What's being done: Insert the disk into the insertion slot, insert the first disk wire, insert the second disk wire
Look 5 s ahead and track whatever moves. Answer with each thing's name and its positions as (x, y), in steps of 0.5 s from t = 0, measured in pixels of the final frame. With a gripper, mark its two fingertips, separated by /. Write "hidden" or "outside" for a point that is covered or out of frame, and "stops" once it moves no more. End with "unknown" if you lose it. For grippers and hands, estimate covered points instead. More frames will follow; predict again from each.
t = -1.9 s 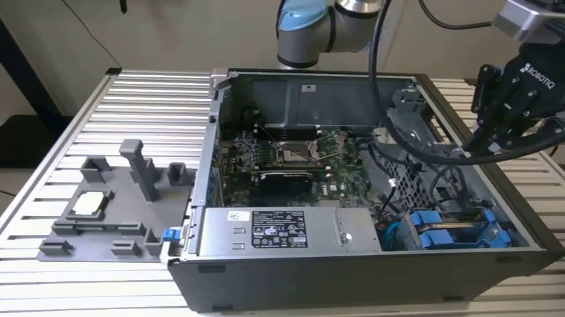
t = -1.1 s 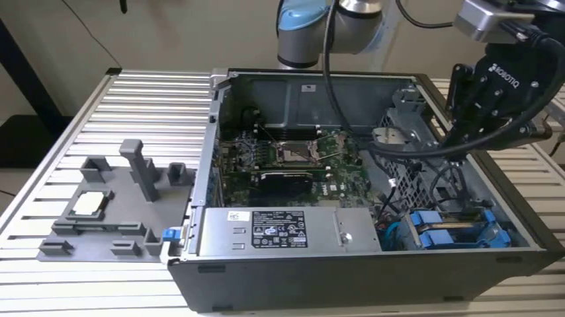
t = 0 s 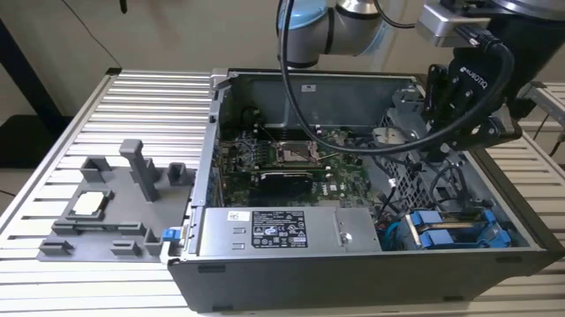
gripper: (427, 150)/(434, 159) (427, 150)/(434, 159) (428, 151)/(434, 160) (422, 153)/(429, 162) (418, 156)/(424, 165) (416, 157)/(423, 166) (415, 159)/(421, 167) (414, 161)/(420, 170) stops

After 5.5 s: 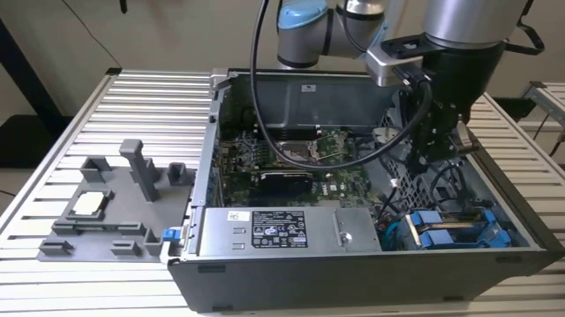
black disk cable: (397, 162) (402, 164) (406, 166) (410, 167) (414, 168) (419, 169) (422, 170) (425, 171) (427, 172) stops
gripper: (415, 166)/(418, 169) (420, 173)/(422, 176) (427, 181)/(429, 185) (434, 189)/(437, 193) (441, 192)/(444, 196) (449, 192)/(452, 196) (457, 193)/(460, 197) (460, 194)/(464, 198) (461, 197)/(464, 201) (462, 199)/(465, 203) (464, 202)/(467, 207)

